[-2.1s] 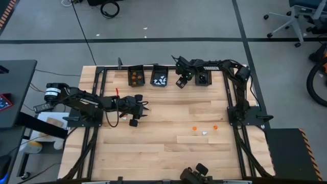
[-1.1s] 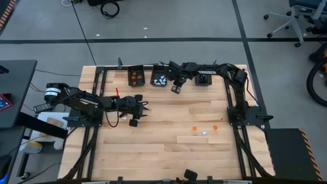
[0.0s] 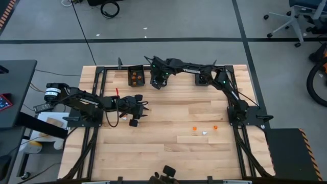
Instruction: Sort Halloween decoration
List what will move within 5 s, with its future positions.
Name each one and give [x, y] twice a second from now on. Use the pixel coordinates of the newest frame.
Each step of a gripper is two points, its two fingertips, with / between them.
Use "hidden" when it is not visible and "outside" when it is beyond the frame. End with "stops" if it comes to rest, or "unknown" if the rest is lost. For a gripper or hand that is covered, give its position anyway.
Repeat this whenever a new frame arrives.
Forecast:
robot's left gripper: [148, 110]/[148, 115] [148, 111]/[147, 115] [146, 112]/[145, 117] [144, 118]/[142, 123] [139, 118]/[137, 122] [138, 120]/[136, 125] [138, 121]/[137, 124] [137, 122]/[137, 123] [138, 121]/[137, 123] [138, 120]/[138, 121] [143, 110]/[143, 111]
robot's right gripper: [157, 82]/[158, 80] [156, 79]/[157, 75] [164, 102]/[166, 98] [170, 112]/[172, 108] stops

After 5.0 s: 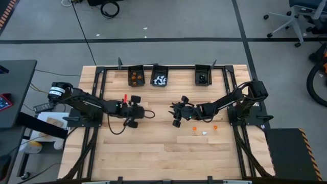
white ghost figurine: hidden [155, 94] [158, 80] hidden [158, 77] stops
robot's left gripper: [143, 110]/[143, 111] [155, 93]/[155, 94] [158, 79]/[158, 80] [159, 77]/[159, 79] [159, 80]/[160, 84] [146, 98]/[147, 101] [133, 104]/[134, 108] [127, 105]/[128, 109] [127, 104]/[128, 108] [124, 105]/[126, 108] [124, 106]/[126, 109]

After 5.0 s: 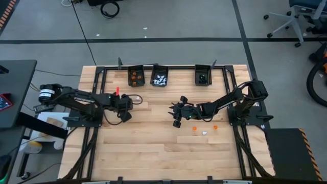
black figurine: hidden hidden hidden hidden [157, 89] [176, 83] [190, 79] [200, 78] stops
robot's left gripper: [124, 106]/[126, 109] [126, 108]/[126, 108] [134, 103]/[134, 103] [143, 97]/[143, 98] [157, 90]/[157, 90] [177, 81]/[177, 81] [192, 78]/[192, 79] [199, 76]/[199, 77] [199, 76]/[200, 78] [200, 76]/[201, 79] [178, 88]/[178, 92]
robot's right gripper: [168, 112]/[169, 108] [168, 112]/[169, 108] [168, 112]/[170, 108] [169, 112]/[170, 107] [187, 94]/[190, 91] [201, 85]/[206, 83] [204, 86]/[209, 84] [204, 86]/[209, 84] [204, 86]/[208, 84] [203, 90]/[207, 87] [192, 103]/[195, 98]

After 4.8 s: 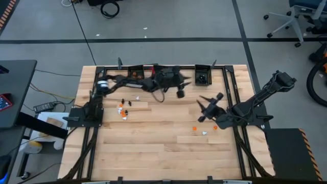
black figurine: [123, 101] hidden hidden hidden hidden hidden hidden hidden [188, 86] [196, 81] [202, 78]
robot's left gripper: [190, 78]/[191, 82] [151, 102]/[152, 105] [126, 102]/[128, 107] [122, 98]/[126, 102] [122, 100]/[125, 103] [126, 102]/[126, 103] [139, 101]/[139, 101] [160, 97]/[160, 98] [181, 90]/[181, 90] [194, 83]/[194, 83] [198, 78]/[198, 79]
robot's right gripper: [197, 99]/[200, 95] [190, 101]/[192, 97] [182, 103]/[184, 99] [181, 101]/[183, 97] [181, 101]/[183, 97] [181, 102]/[182, 98] [183, 97]/[186, 93] [195, 88]/[199, 85] [199, 87]/[204, 85] [198, 90]/[202, 87] [198, 90]/[202, 87]

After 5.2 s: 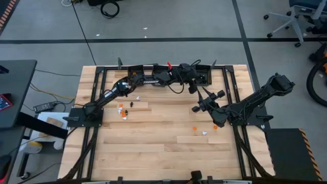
robot's left gripper: [199, 77]/[200, 80] [196, 72]/[197, 77] [182, 77]/[183, 80] [154, 103]/[154, 105] [132, 108]/[132, 110] [129, 111]/[128, 116] [127, 111]/[127, 117] [126, 116]/[125, 122] [125, 116]/[125, 122] [125, 117]/[125, 120] [128, 118]/[128, 119]
robot's right gripper: [198, 90]/[202, 87] [198, 90]/[203, 87] [198, 91]/[202, 89] [191, 91]/[194, 87] [182, 95]/[184, 91] [179, 102]/[180, 97] stops

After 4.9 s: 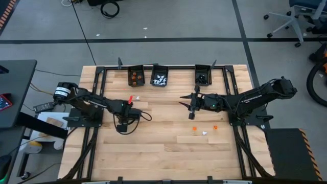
robot's left gripper: [126, 118]/[126, 119] [133, 117]/[132, 119] [146, 102]/[146, 104] [158, 77]/[159, 78] [159, 75]/[160, 78] [156, 78]/[158, 83] [140, 96]/[142, 100] [138, 95]/[141, 99] [137, 98]/[139, 101] [138, 100]/[139, 102] [144, 100]/[144, 102]

